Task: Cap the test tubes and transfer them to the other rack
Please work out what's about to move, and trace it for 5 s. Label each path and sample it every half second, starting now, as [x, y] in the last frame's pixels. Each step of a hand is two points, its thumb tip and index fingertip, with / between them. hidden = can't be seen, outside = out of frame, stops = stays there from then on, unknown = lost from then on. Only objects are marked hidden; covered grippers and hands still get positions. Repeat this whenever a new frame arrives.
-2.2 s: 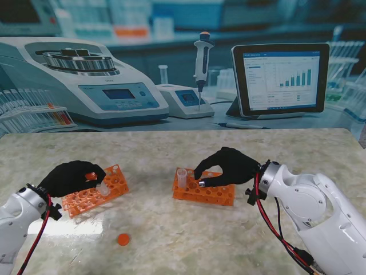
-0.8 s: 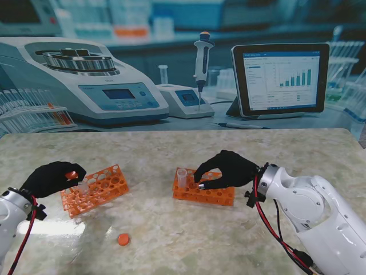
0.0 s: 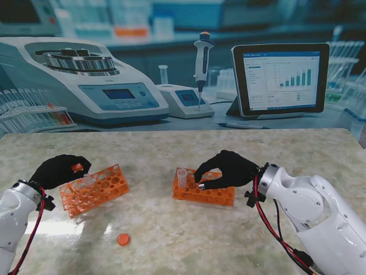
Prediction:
clear test tube with orange cap: [83, 175] [85, 174] [87, 172] [88, 172] [89, 174] [91, 179] [91, 181] [90, 181] [89, 180] [90, 180] hidden
left black-gloved robot hand: [85, 174]/[88, 169] [88, 172]/[90, 167] [90, 170]/[92, 165] [92, 170]/[94, 165] [94, 172]/[95, 167] [94, 179]/[97, 175] [95, 180]/[99, 176] [94, 181]/[99, 175] [97, 179]/[101, 171] [104, 172]/[109, 163] [124, 170]/[129, 159]
right black-gloved robot hand: [199, 186]/[196, 181] [200, 187]/[197, 182] [200, 187]/[197, 182] [200, 187]/[197, 182] [201, 187]/[198, 182] [200, 187]/[197, 183] [200, 188]/[197, 183] [200, 188]/[198, 184] [201, 188]/[199, 184] [205, 188]/[202, 183] [210, 192]/[206, 185]

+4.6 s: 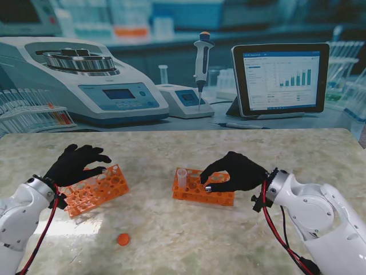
left black-gloved robot hand: [106, 170]/[110, 161] [129, 170]/[133, 160] [149, 172]/[153, 162] [159, 173]/[161, 162] [159, 176]/[162, 166] [158, 178]/[161, 168] stops
right black-gloved robot hand: [205, 188]/[202, 183] [211, 192]/[207, 185] [214, 193]/[210, 185] [211, 191]/[208, 181] [205, 188]/[203, 176] [200, 184]/[199, 170] [194, 179]/[196, 164] [191, 177]/[192, 161] [187, 178]/[188, 161] [184, 179]/[186, 162] [183, 182]/[185, 164]

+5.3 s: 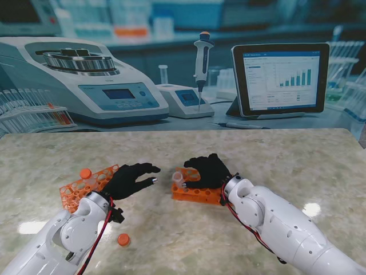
clear uncapped test tube: [179, 181] [182, 180] [182, 180] [182, 180] [181, 181] [182, 180] [183, 178] [184, 175] [186, 173] [190, 177] [194, 183]
right black-gloved robot hand: [182, 184]/[185, 166] [182, 182]/[185, 163] [180, 185]/[182, 166] [176, 189]/[178, 169] [173, 191]/[174, 173] [174, 185]/[173, 174] [174, 183]/[174, 173] [174, 180]/[174, 170] [176, 178]/[176, 168] [178, 184]/[179, 173] [181, 190]/[182, 179]

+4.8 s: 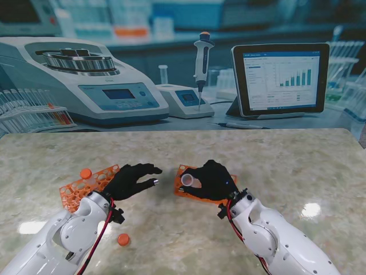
clear uncapped test tube: [193, 182] [195, 185] [196, 187] [196, 186] [199, 189] [202, 191] [205, 196] [207, 205] [209, 208] [212, 209] [213, 209]
left black-gloved robot hand: [158, 182]/[162, 171] [159, 182]/[163, 172] [160, 182]/[164, 173] [160, 183]/[164, 173] [160, 183]/[164, 173] [160, 183]/[164, 174] [160, 187]/[164, 177] [157, 202]/[161, 191] [153, 221]/[156, 207] [143, 240]/[148, 223] [138, 246]/[144, 228]
right black-gloved robot hand: [180, 189]/[181, 178] [183, 191]/[183, 182] [184, 193]/[184, 183] [185, 193]/[186, 182] [186, 199]/[191, 182] [189, 199]/[195, 183] [192, 205]/[198, 188] [193, 213]/[199, 196] [194, 216]/[200, 199] [197, 217]/[203, 200] [198, 216]/[204, 200]

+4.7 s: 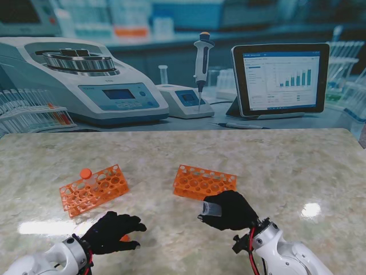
orange screw cap: [124, 239] [123, 239] [122, 239] [123, 239] [123, 239] [125, 234] [126, 230] [127, 229] [128, 228] [130, 226] [133, 225]
left black-gloved robot hand: [140, 246]/[145, 229] [137, 246]/[143, 228] [134, 245]/[141, 227] [130, 246]/[138, 228] [125, 248]/[135, 231] [124, 242]/[135, 230] [125, 236]/[135, 230] [126, 235]/[135, 231] [128, 234]/[136, 231] [130, 232]/[137, 229] [133, 229]/[140, 227]

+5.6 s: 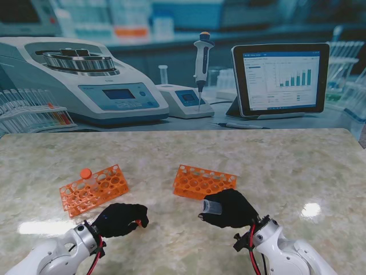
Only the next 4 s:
clear uncapped test tube: [213, 207] [213, 208] [213, 208] [213, 208] [212, 207] [208, 205] [205, 200] [204, 194] [203, 189]
orange screw cap: [137, 222] [144, 216] [150, 209] [157, 203] [164, 198] [168, 196] [171, 195] [174, 196] [176, 198]
left black-gloved robot hand: [137, 226]/[144, 225] [144, 220]/[151, 219] [150, 213]/[158, 213] [156, 208]/[163, 207] [163, 203]/[169, 202] [167, 200]/[173, 200] [170, 200]/[176, 199] [172, 202]/[178, 201] [174, 204]/[180, 203]
right black-gloved robot hand: [198, 216]/[205, 199] [198, 216]/[204, 199] [198, 217]/[204, 199] [197, 217]/[204, 199] [197, 217]/[203, 199] [195, 213]/[201, 196] [193, 209]/[198, 192] [192, 204]/[198, 187] [192, 199]/[198, 182]

